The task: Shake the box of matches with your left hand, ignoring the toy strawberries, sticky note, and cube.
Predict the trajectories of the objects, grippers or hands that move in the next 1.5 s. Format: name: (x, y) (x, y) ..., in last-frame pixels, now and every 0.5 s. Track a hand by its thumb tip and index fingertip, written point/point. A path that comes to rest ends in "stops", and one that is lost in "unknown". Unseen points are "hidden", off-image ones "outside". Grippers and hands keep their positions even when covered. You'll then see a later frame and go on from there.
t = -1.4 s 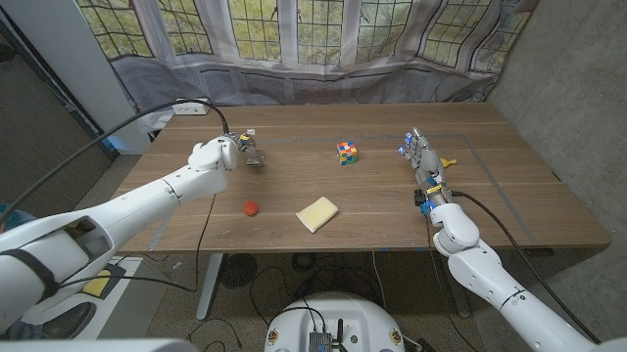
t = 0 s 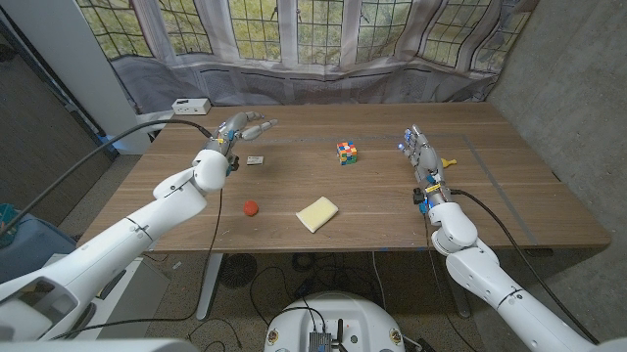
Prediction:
left hand: (275, 122)/(264, 117) (273, 112)/(264, 109) (268, 104)/(264, 105) (259, 101)/(264, 107)

